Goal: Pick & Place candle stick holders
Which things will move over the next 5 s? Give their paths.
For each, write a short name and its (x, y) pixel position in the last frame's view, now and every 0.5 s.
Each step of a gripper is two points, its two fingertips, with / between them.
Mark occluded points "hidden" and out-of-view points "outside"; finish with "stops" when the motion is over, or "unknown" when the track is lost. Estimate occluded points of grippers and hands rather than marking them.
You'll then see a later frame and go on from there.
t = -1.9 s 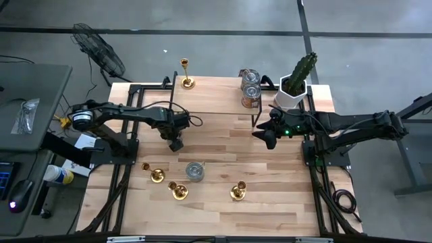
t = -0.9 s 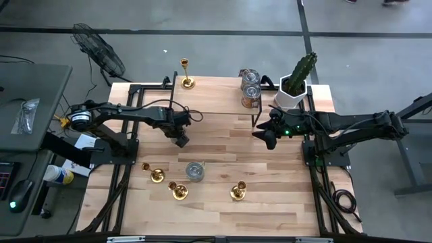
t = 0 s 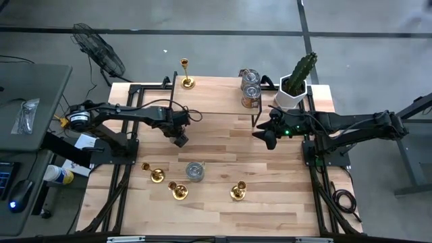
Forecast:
brown-labelled tin can: (177, 136) (173, 136) (179, 135) (196, 121) (215, 105) (224, 94) (225, 90) (223, 89) stops
robot's left gripper: (171, 131)/(181, 140) (169, 133)/(178, 143) (173, 129)/(181, 141) (188, 112)/(198, 125) (207, 100)/(217, 111) (216, 90)/(227, 101) (219, 80)/(230, 90) (214, 85)/(225, 95) stops

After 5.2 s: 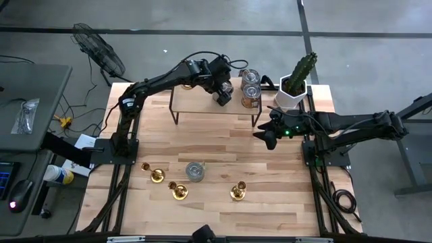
robot's left gripper: (217, 85)/(226, 97) (223, 82)/(231, 95) (222, 80)/(231, 94) (222, 77)/(230, 91) (219, 69)/(227, 81) (216, 94)/(217, 95) (216, 100)/(216, 100) (211, 100)/(211, 100) (215, 99)/(215, 99) (220, 100)/(220, 100) (223, 97)/(223, 97)

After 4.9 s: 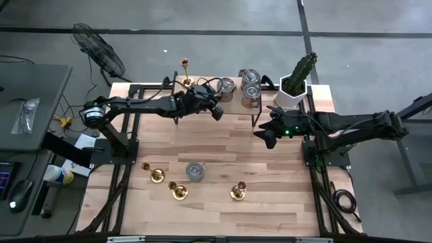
brown-labelled tin can: (225, 90) (227, 88) (229, 86) (229, 84) (230, 83) (230, 83) stops
robot's left gripper: (221, 97)/(221, 97) (224, 96)/(224, 96) (223, 89)/(223, 89) (224, 87)/(224, 87) (225, 87)/(225, 87) (226, 84)/(226, 84) (216, 82)/(216, 82) (221, 85)/(221, 85) (223, 84)/(223, 84) (215, 85)/(215, 85) (203, 107)/(203, 107)

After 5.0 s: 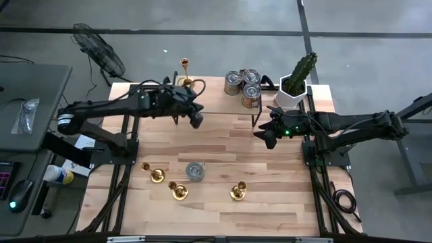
silver tin can: (195, 171) (195, 171) (195, 171) (195, 171) (195, 171) (195, 171) (195, 171) (194, 173) (194, 174) (203, 166) (218, 155)
robot's left gripper: (203, 107)/(203, 107) (195, 133)/(195, 133) (194, 141)/(194, 141) (189, 141)/(190, 144) (179, 156)/(179, 156) (187, 163)/(188, 163) (185, 164)/(190, 167) (185, 168)/(188, 170) (186, 170)/(186, 170) (193, 160)/(193, 160) (210, 149)/(210, 149)
robot's right gripper: (253, 134)/(258, 128) (253, 135)/(258, 129) (254, 138)/(257, 131) (254, 141)/(257, 133) (254, 142)/(257, 134) stops

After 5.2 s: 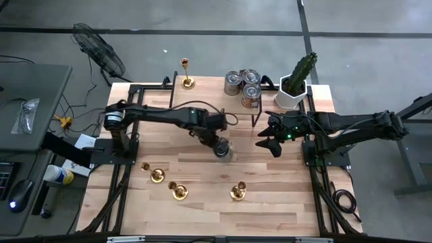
silver tin can: (224, 151) (223, 151) (220, 151) (221, 141) (224, 123) (224, 109) (225, 115) (223, 147) (221, 161) stops
robot's left gripper: (215, 146)/(215, 146) (215, 146)/(215, 146) (214, 145)/(214, 145) (214, 134)/(214, 134) (217, 113)/(217, 113) (220, 98)/(220, 98) (222, 95)/(222, 95) (220, 94)/(220, 94) (214, 110)/(214, 110) (213, 131)/(213, 131) (215, 140)/(218, 147)

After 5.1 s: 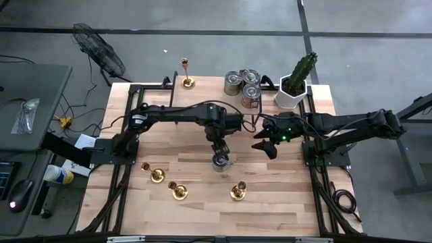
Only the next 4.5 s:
robot's left gripper: (215, 141)/(218, 148) (215, 143)/(218, 151) (216, 145)/(218, 153) (216, 145)/(219, 153) (216, 145)/(218, 154) (216, 148)/(218, 153) (217, 150)/(218, 153) stops

